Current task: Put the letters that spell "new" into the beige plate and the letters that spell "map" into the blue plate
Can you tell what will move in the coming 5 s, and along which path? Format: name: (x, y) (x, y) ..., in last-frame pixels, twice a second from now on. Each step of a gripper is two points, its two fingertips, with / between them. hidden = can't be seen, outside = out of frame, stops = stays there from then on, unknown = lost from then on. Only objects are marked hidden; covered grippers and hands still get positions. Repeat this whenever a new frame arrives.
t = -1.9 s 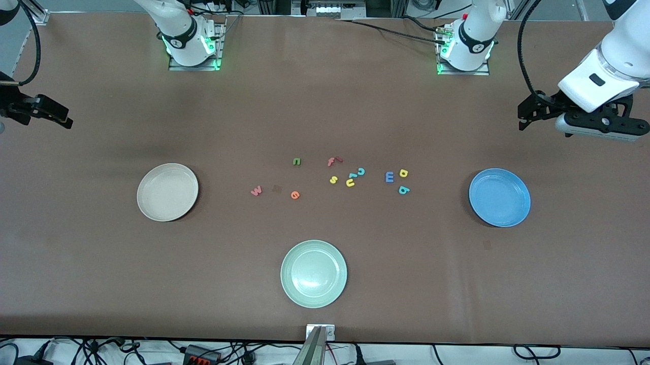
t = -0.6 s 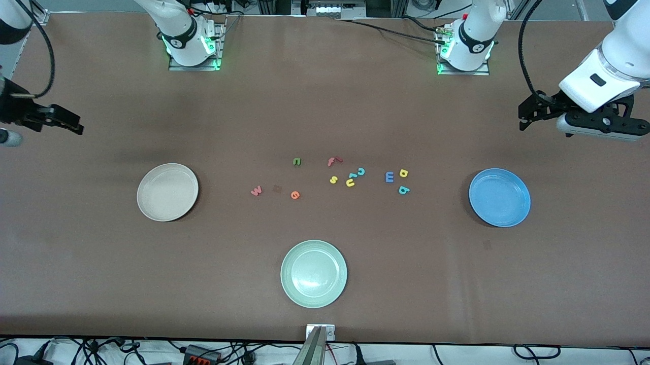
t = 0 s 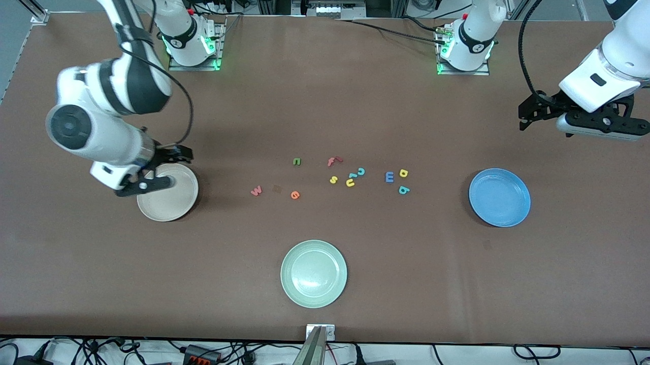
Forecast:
robot's left gripper: (522, 127)/(565, 134) (522, 127)/(565, 134) (522, 127)/(565, 134) (522, 127)/(565, 134) (522, 127)/(564, 133) (504, 124)/(543, 131) (448, 147)/(482, 145) (393, 176)/(422, 176) (383, 176)/(401, 177) (381, 174)/(394, 175) (382, 176)/(393, 177)
robot's right gripper: (154, 167)/(185, 160) (204, 175)/(233, 169) (220, 177)/(245, 187) (246, 178)/(266, 194) (248, 184)/(264, 199) (251, 187)/(264, 200) (255, 194)/(260, 199) (228, 196)/(234, 201) (180, 189)/(187, 192) (168, 185)/(176, 188) (180, 185)/(207, 189)

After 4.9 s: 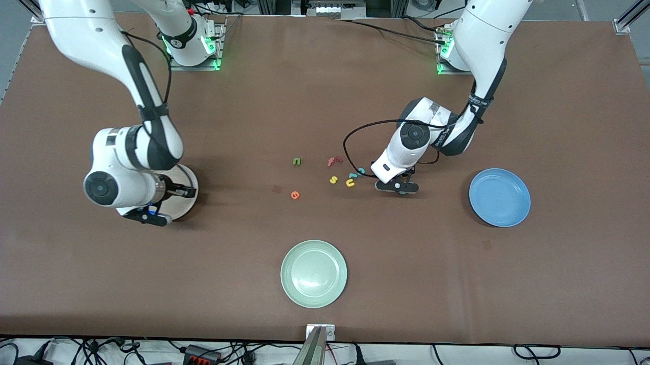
robot's left gripper: (381, 176)/(393, 177) (386, 177)/(394, 177) (453, 179)/(462, 180) (490, 193)/(499, 194) (449, 192)/(473, 198) (400, 190)/(425, 202) (393, 182)/(411, 200) (400, 189)/(408, 198) (419, 194)/(425, 199) (484, 194)/(492, 199) (476, 190)/(493, 198)
robot's right gripper: (170, 185)/(192, 191) (225, 180)/(253, 180) (266, 165)/(291, 170) (282, 162)/(304, 165) (287, 161)/(306, 163) (289, 161)/(305, 162) (291, 165)/(298, 166) (246, 187)/(253, 189) (179, 191)/(187, 193) (158, 186)/(166, 186) (151, 189)/(167, 190)

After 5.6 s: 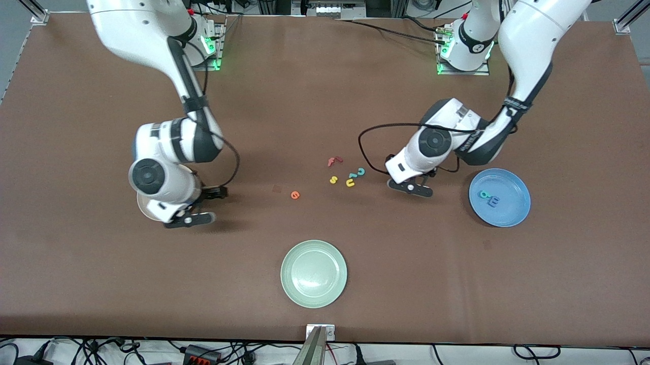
robot's left gripper: (395, 168)/(422, 174) (398, 173)/(419, 181) (401, 176)/(410, 179) (429, 184)/(438, 188) (485, 191)/(495, 195) (476, 195)/(502, 206) (509, 180)/(548, 191) (519, 171)/(557, 177) (516, 162)/(556, 166) (505, 149)/(544, 153) (496, 144)/(535, 151)
robot's right gripper: (191, 200)/(219, 197) (238, 199)/(265, 193) (265, 199)/(291, 190) (280, 202)/(302, 192) (284, 201)/(303, 192) (290, 200)/(302, 194) (285, 201)/(293, 197) (219, 198)/(227, 197) (163, 191)/(172, 190) (165, 176)/(173, 176) (161, 175)/(175, 175)

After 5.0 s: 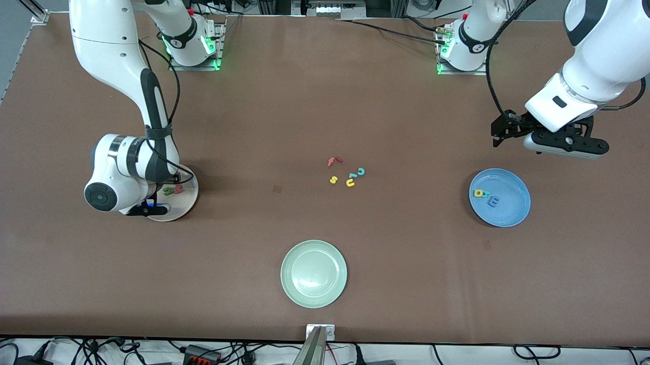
robot's right gripper: (161, 175)/(175, 175) (127, 185)/(157, 187) (103, 191)/(136, 194) (79, 189)/(114, 192) (31, 170)/(67, 174) (12, 158)/(52, 162) (12, 148)/(54, 152) (22, 126)/(62, 130) stops

